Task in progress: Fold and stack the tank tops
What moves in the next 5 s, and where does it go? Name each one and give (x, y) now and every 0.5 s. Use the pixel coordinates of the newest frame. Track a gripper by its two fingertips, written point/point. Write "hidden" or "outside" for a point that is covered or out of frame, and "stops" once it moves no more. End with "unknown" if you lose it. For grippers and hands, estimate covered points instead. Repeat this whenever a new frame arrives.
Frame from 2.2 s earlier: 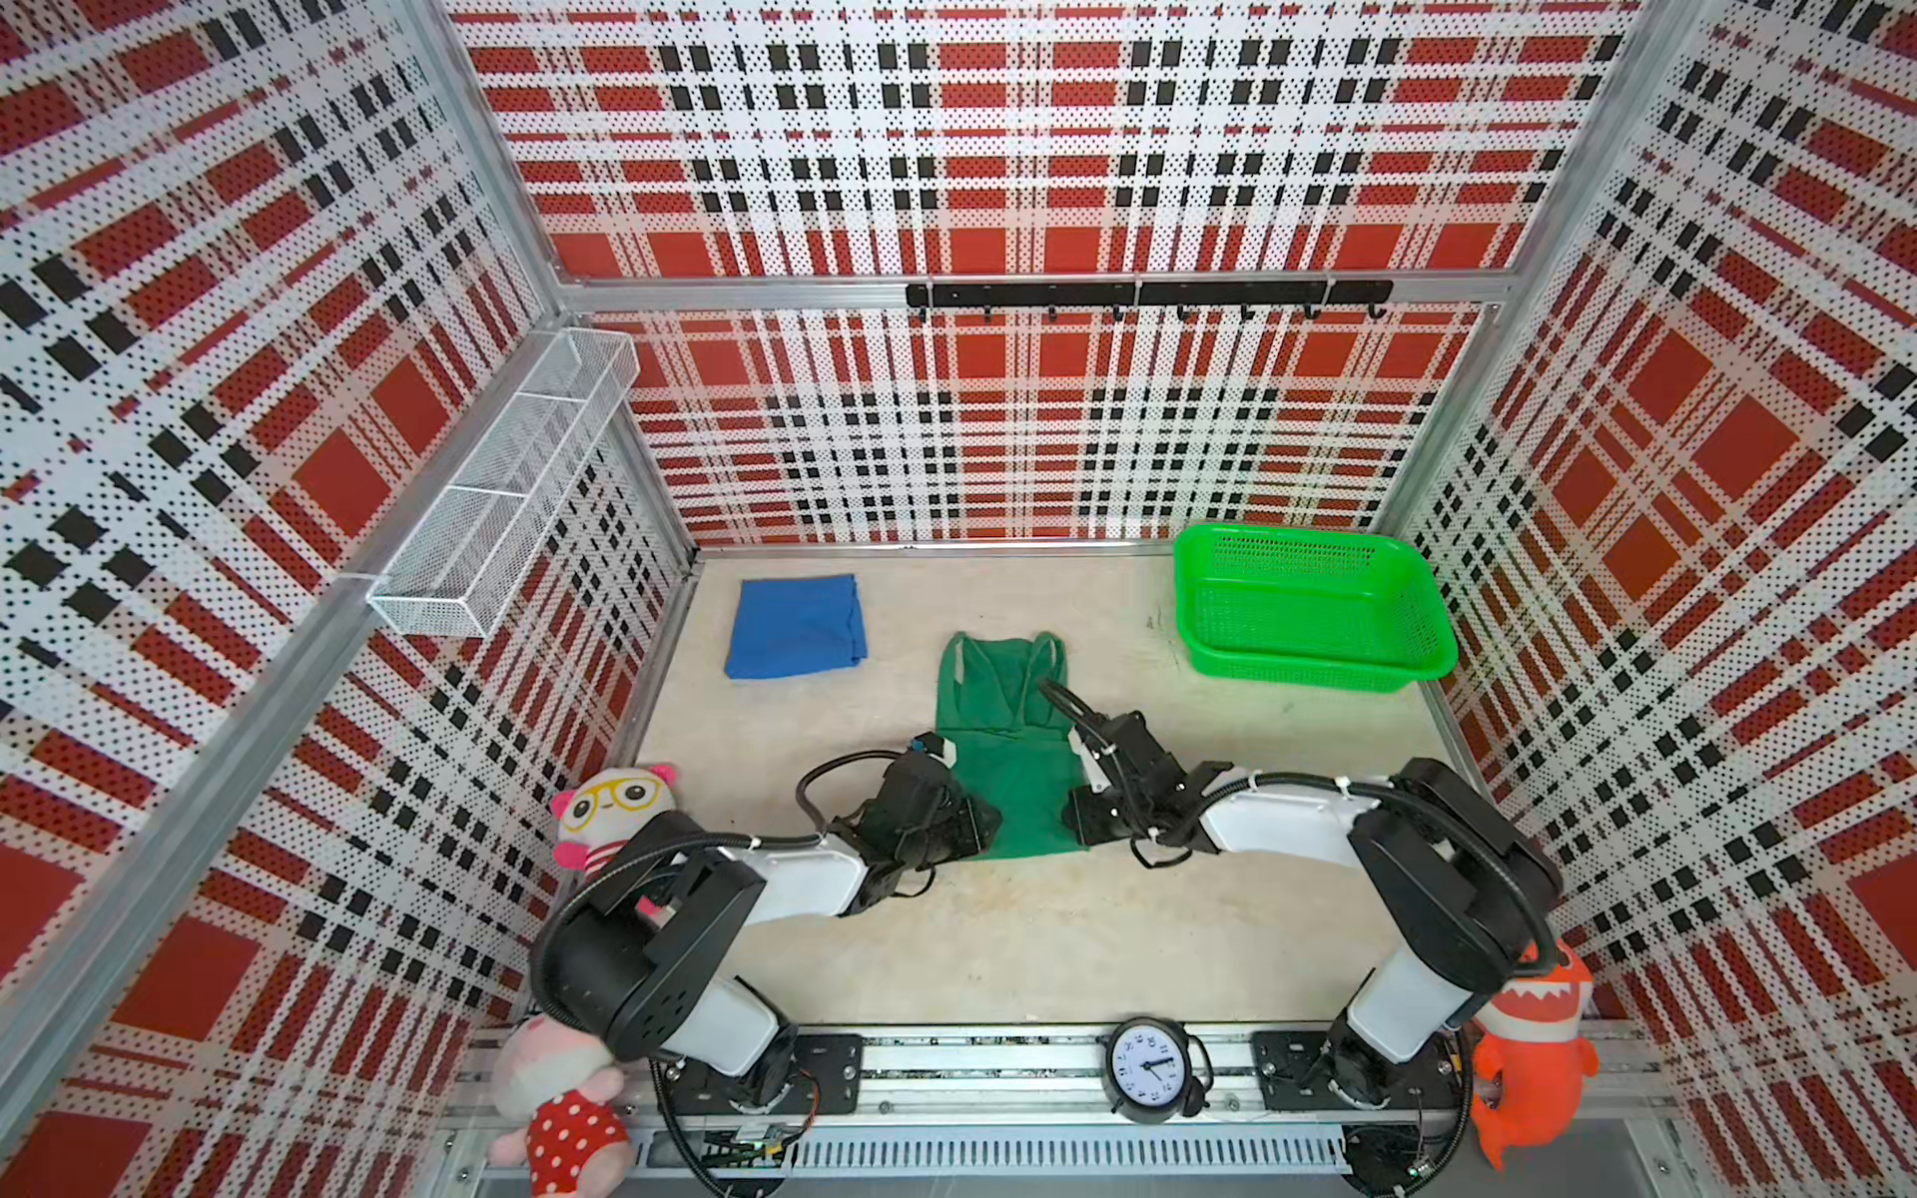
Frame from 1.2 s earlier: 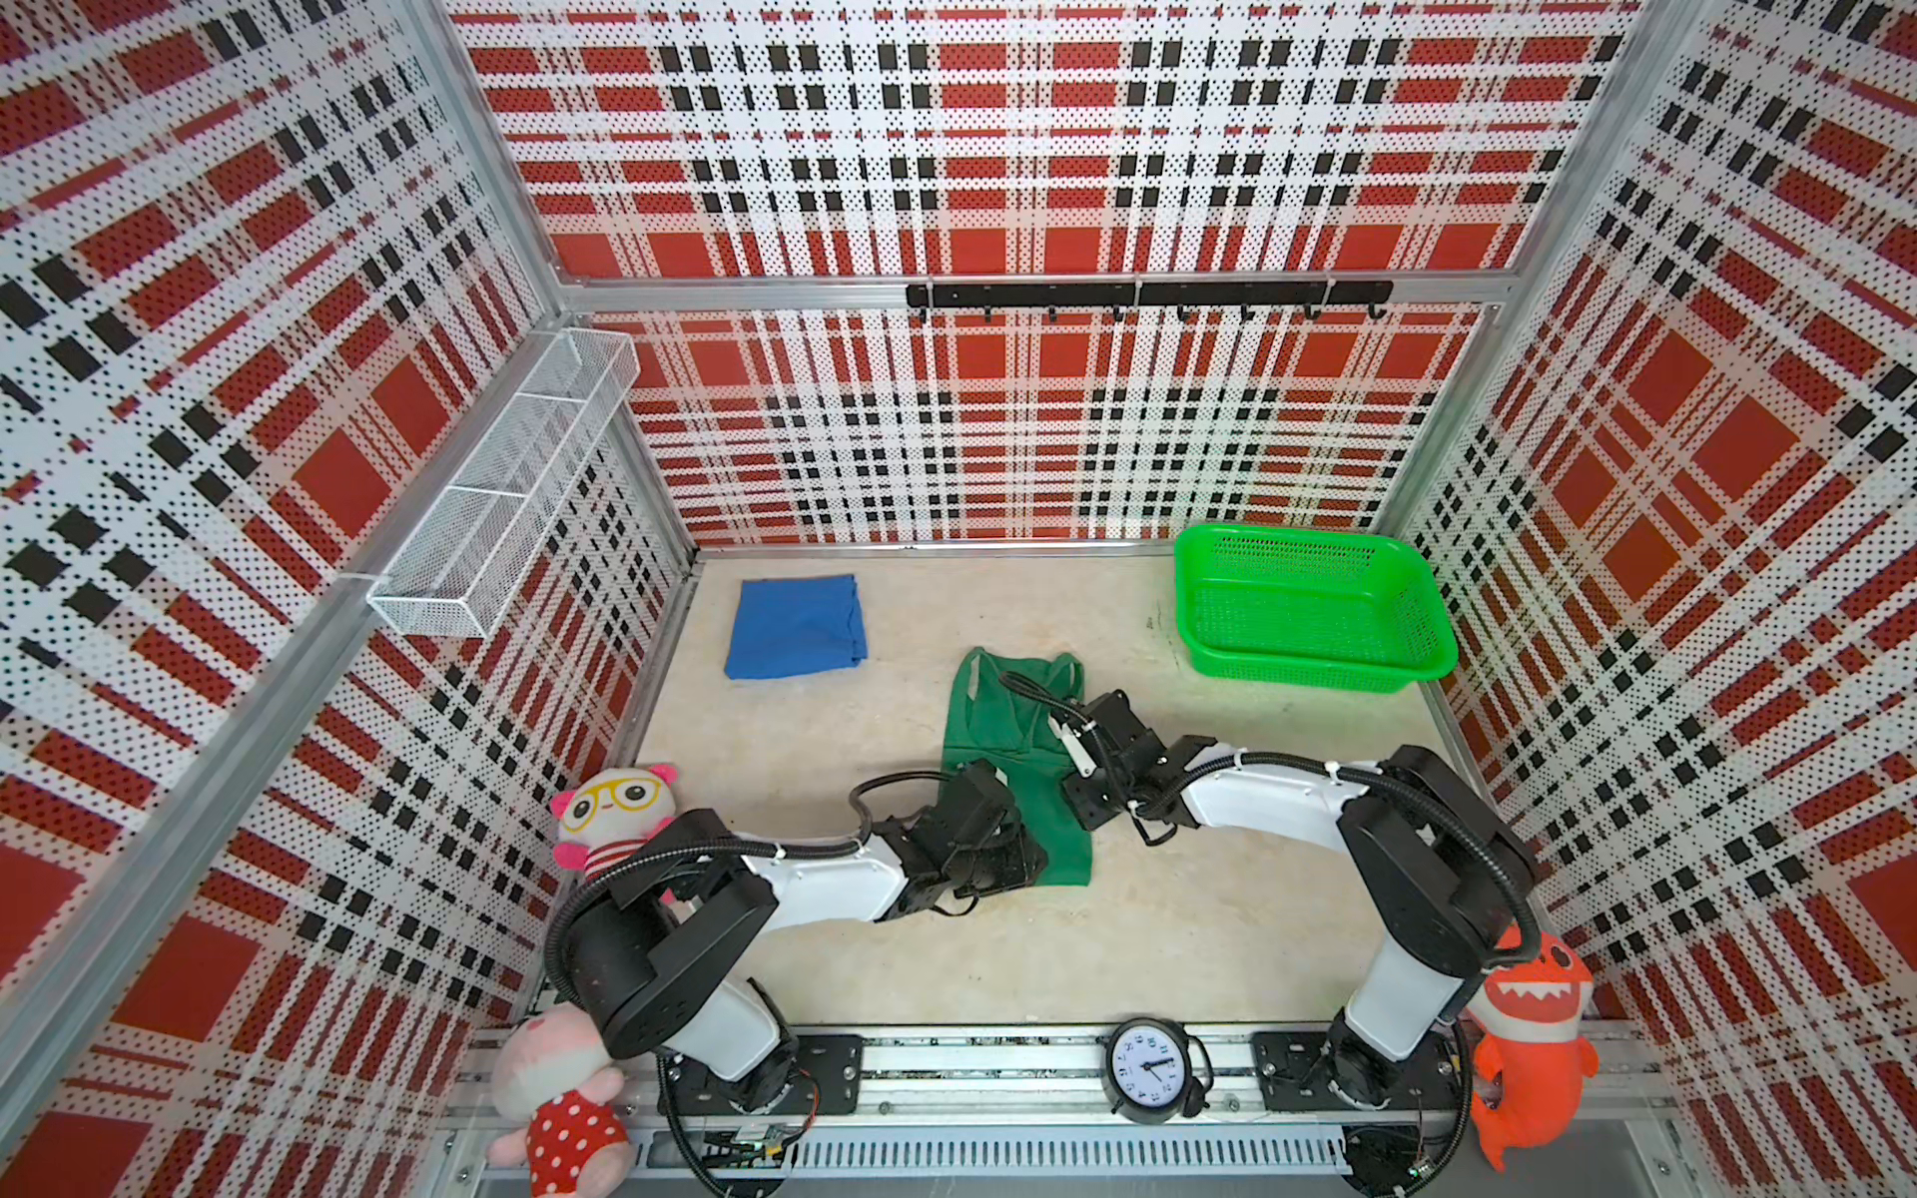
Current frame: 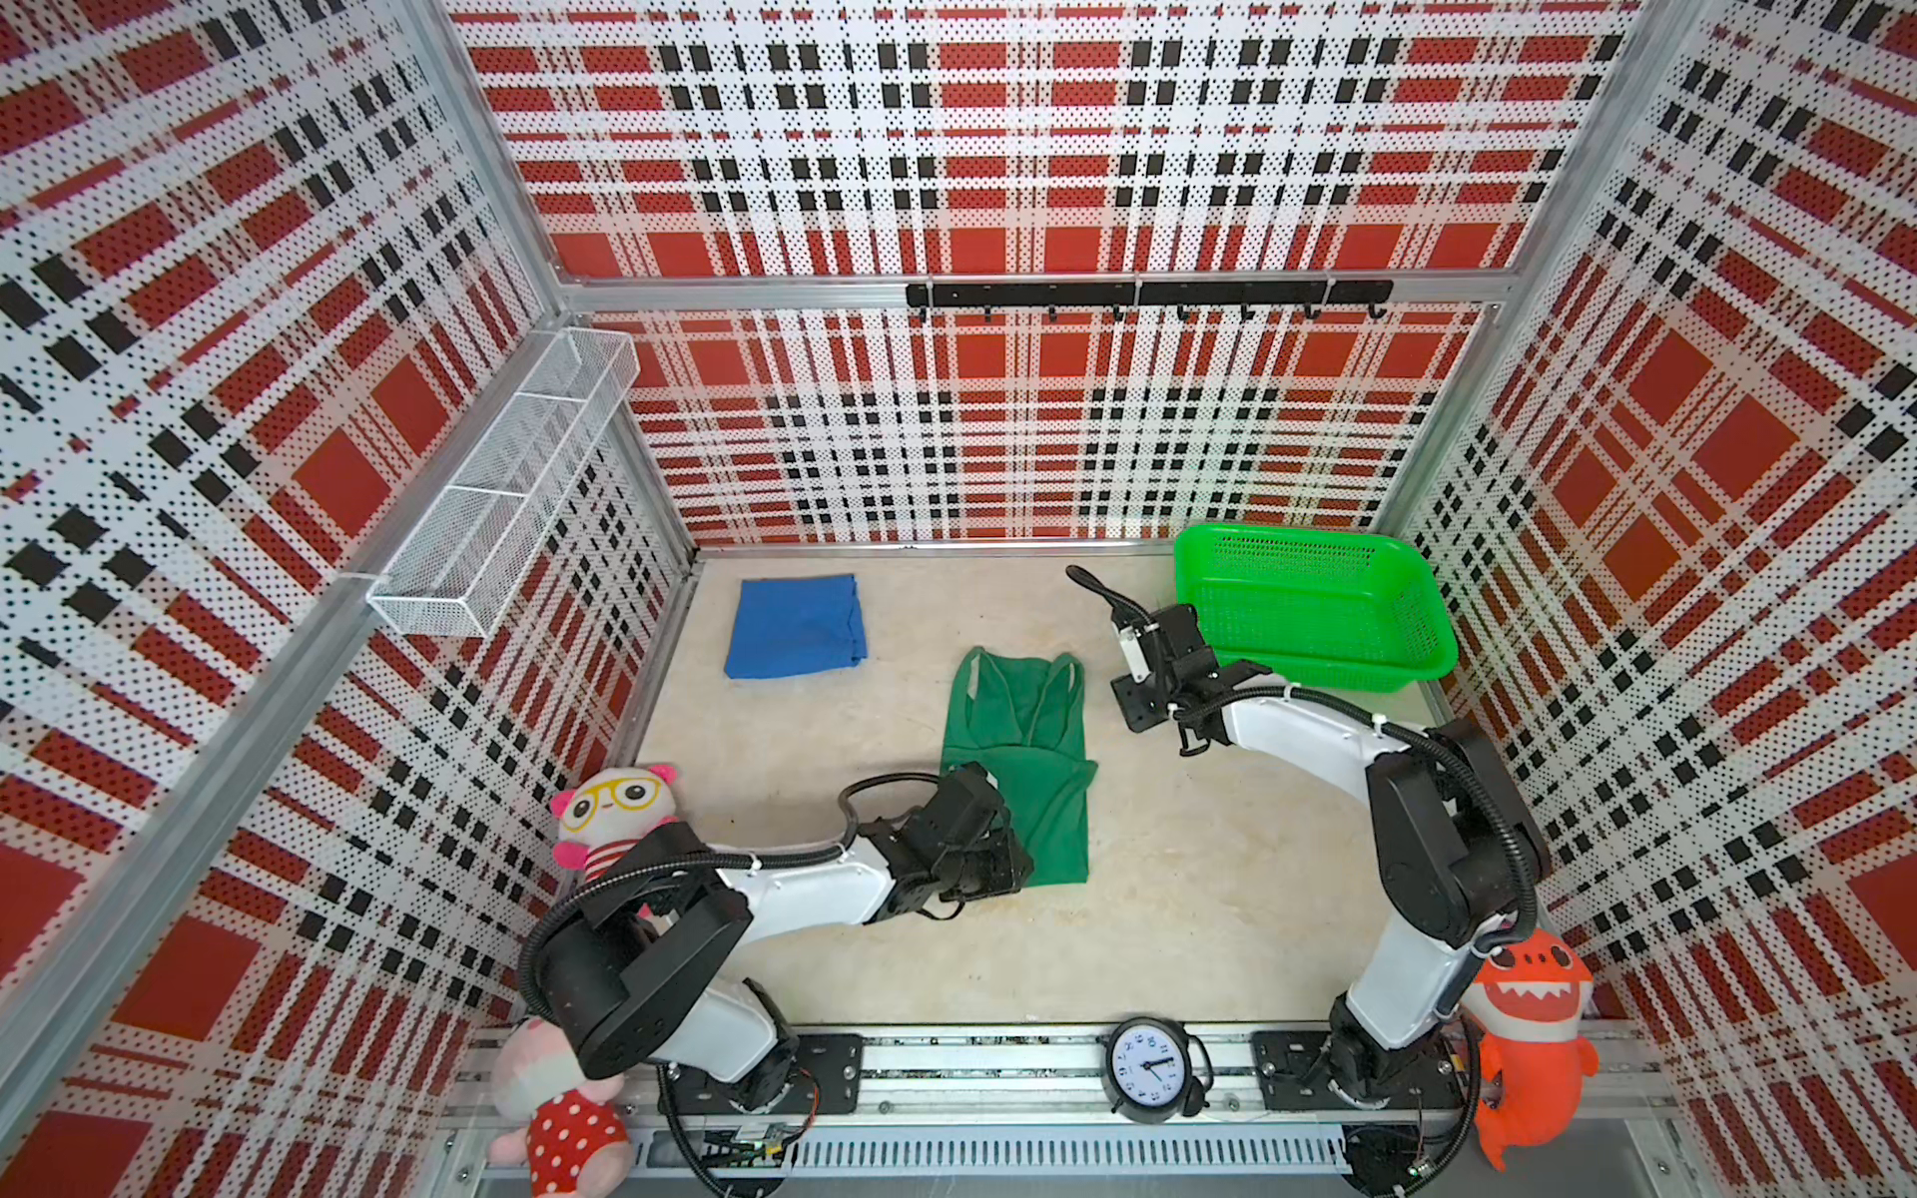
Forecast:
green tank top: (1015, 773) (1015, 773) (1015, 773) (1015, 773) (1020, 783) (1030, 794) (1029, 755) (1021, 739) (1021, 722) stops
robot's left gripper: (1013, 873)/(1031, 869) (968, 826)/(992, 818) (919, 886)/(949, 869) (942, 882)/(964, 868) (941, 883)/(942, 882) (959, 890)/(960, 890) (948, 772)/(949, 772) (943, 706)/(945, 706) (959, 673)/(964, 672) (941, 634)/(974, 627) (944, 736)/(974, 726)
robot's right gripper: (1118, 697)/(1152, 682) (1094, 779)/(1125, 777) (1086, 887)/(1118, 894) (1062, 874)/(1087, 883) (1095, 887)/(1097, 887) (1112, 892)/(1114, 892) (1116, 795)/(1118, 794) (1107, 710)/(1109, 710) (1101, 678)/(1106, 677) (1093, 662)/(1121, 658) (1091, 739)/(1115, 740)

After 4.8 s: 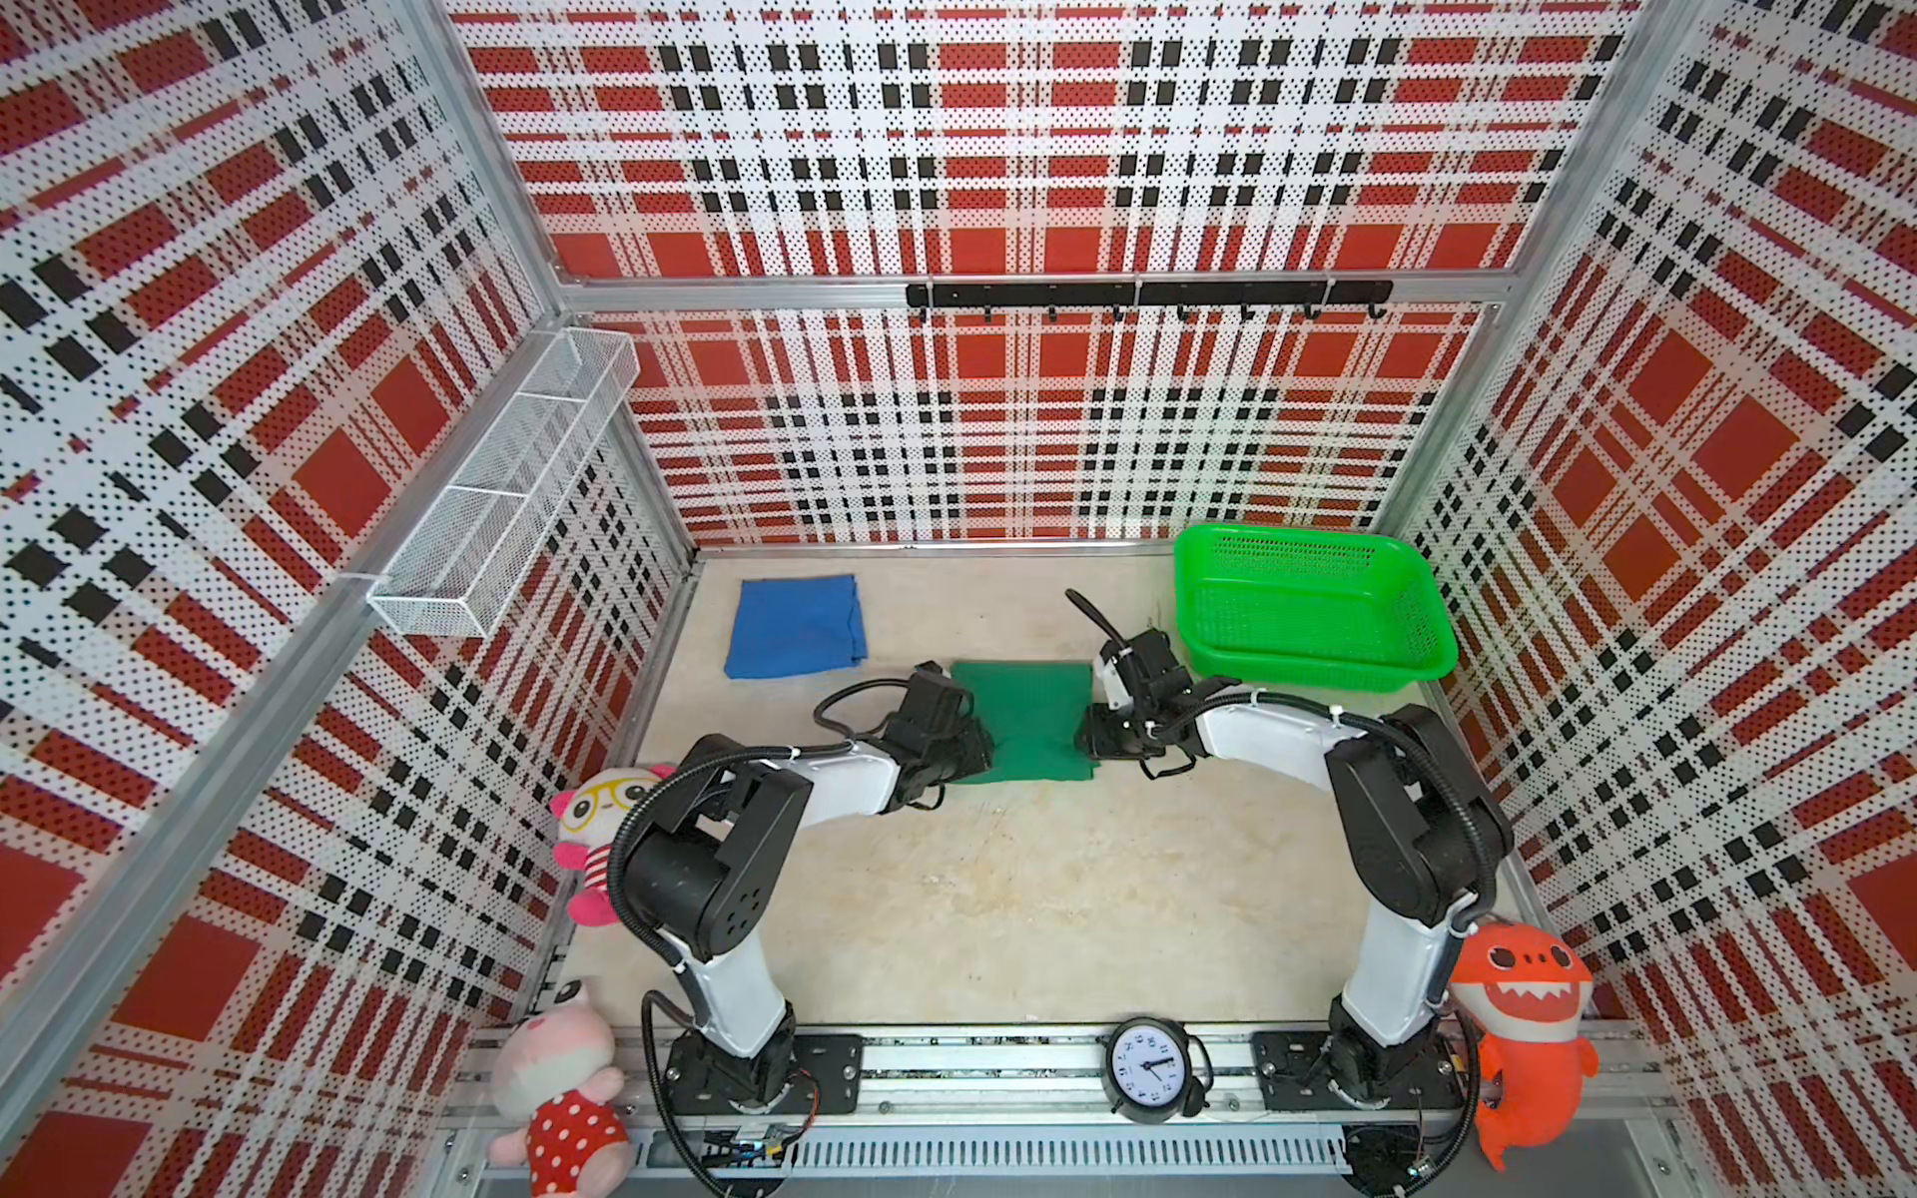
green tank top: (1018, 722) (1018, 722) (1018, 722) (1018, 722) (1018, 722) (1013, 710) (978, 660) (914, 636) (877, 615) (871, 603) (853, 594)
robot's left gripper: (961, 749)/(990, 741) (918, 680)/(979, 665) (920, 729)/(977, 719) (942, 723)/(995, 715) (980, 732)/(1005, 728) (985, 718)/(988, 717) (951, 639)/(955, 638) (887, 624)/(891, 623) (855, 601)/(860, 601) (851, 586)/(856, 586) (837, 570)/(841, 569)
robot's right gripper: (1077, 738)/(1100, 738) (1092, 675)/(1143, 677) (1077, 714)/(1116, 720) (1056, 727)/(1092, 733) (1048, 726)/(1073, 730) (1046, 719)/(1050, 720) (1006, 676)/(1010, 676) (928, 660)/(931, 660) (888, 628)/(890, 629) (897, 634)/(914, 635) (954, 663)/(974, 664)

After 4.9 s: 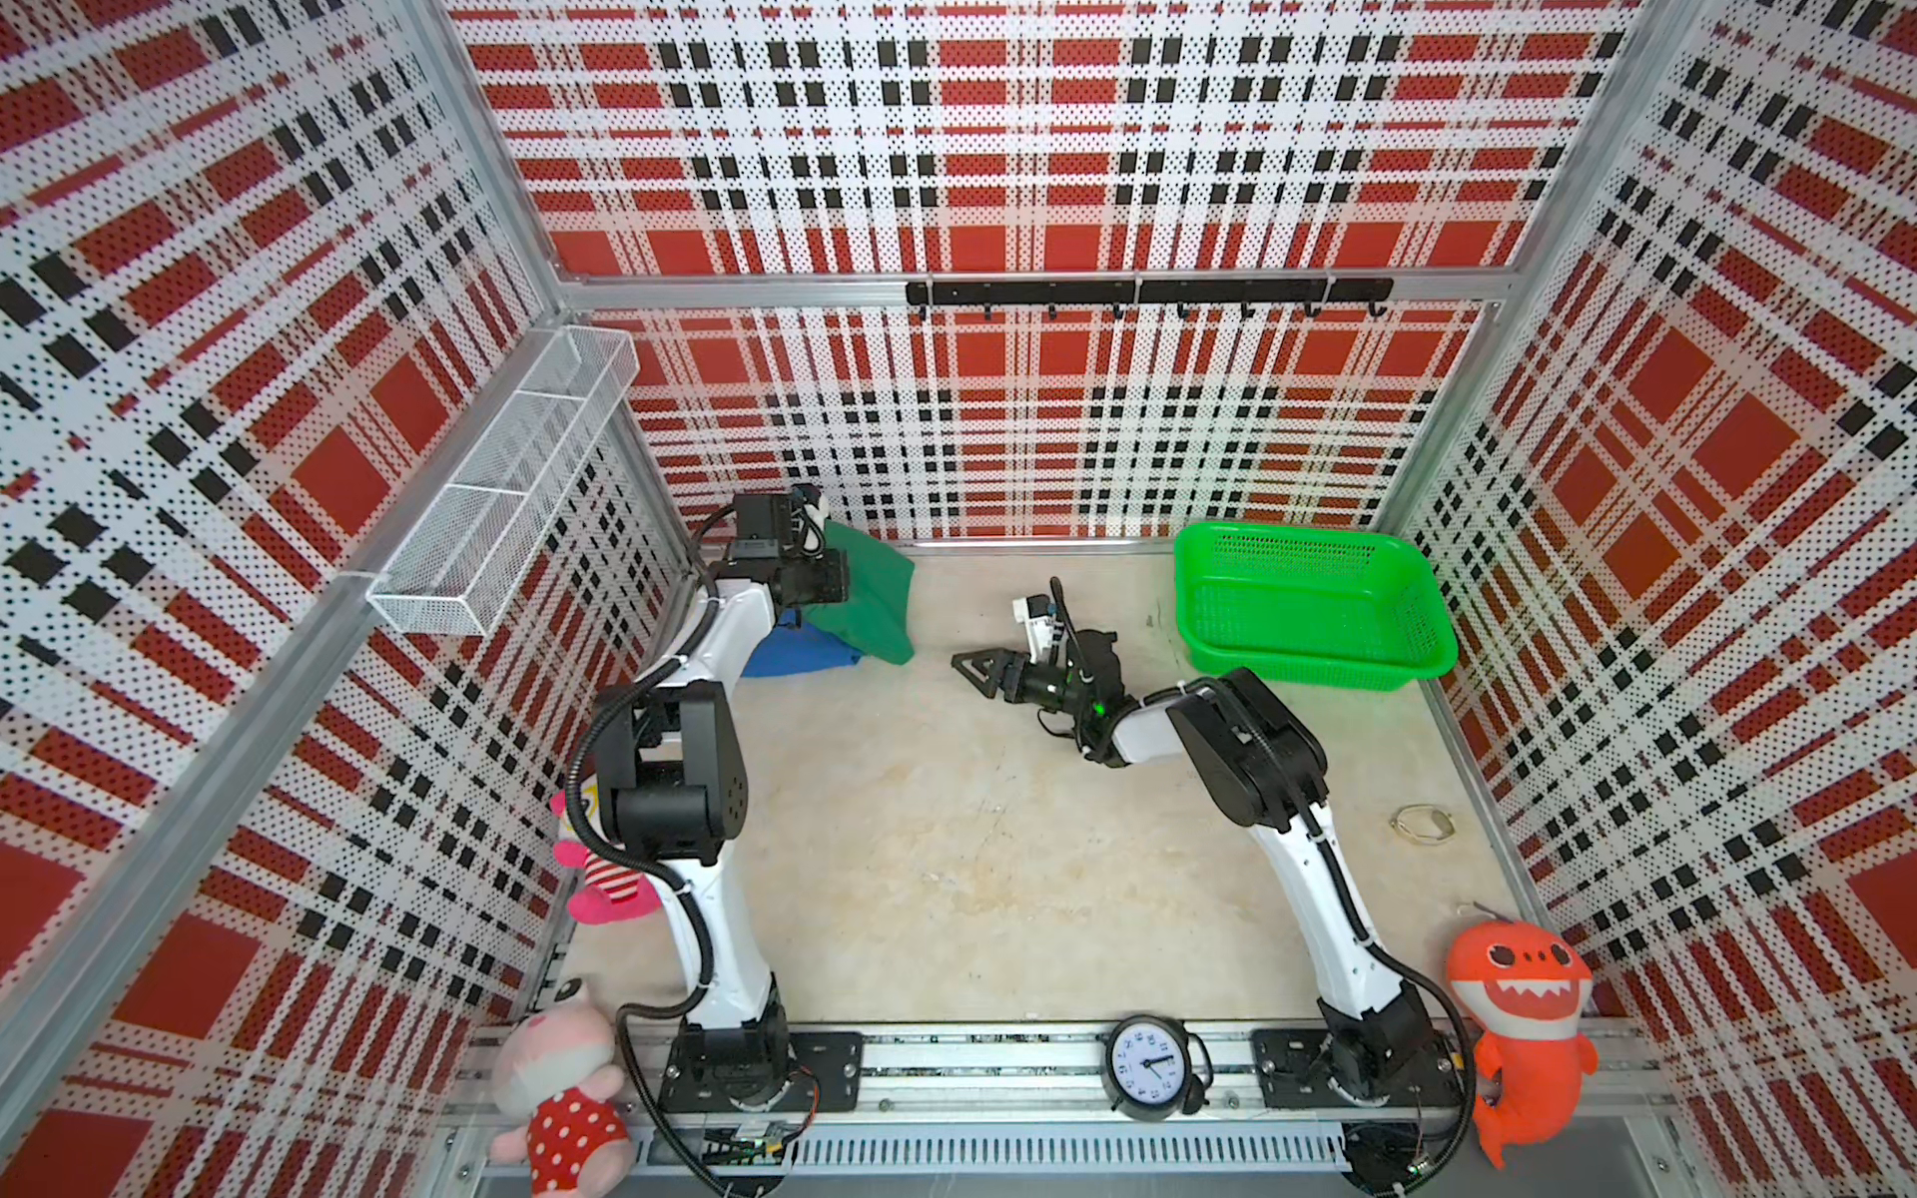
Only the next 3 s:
green tank top: (857, 593) (831, 603) (812, 617) stops
robot's left gripper: (841, 573)/(845, 573) (809, 585)/(812, 584) (735, 621)/(793, 611) (731, 587)/(798, 568) (763, 699)/(838, 686) (732, 691)/(805, 675) (731, 714)/(805, 697)
robot's right gripper: (951, 663)/(970, 664) (960, 679)/(979, 676) (982, 681)/(1006, 671) (1081, 705)/(1136, 693) (1241, 754)/(1319, 756) (1250, 701)/(1328, 706) (1266, 691)/(1342, 700)

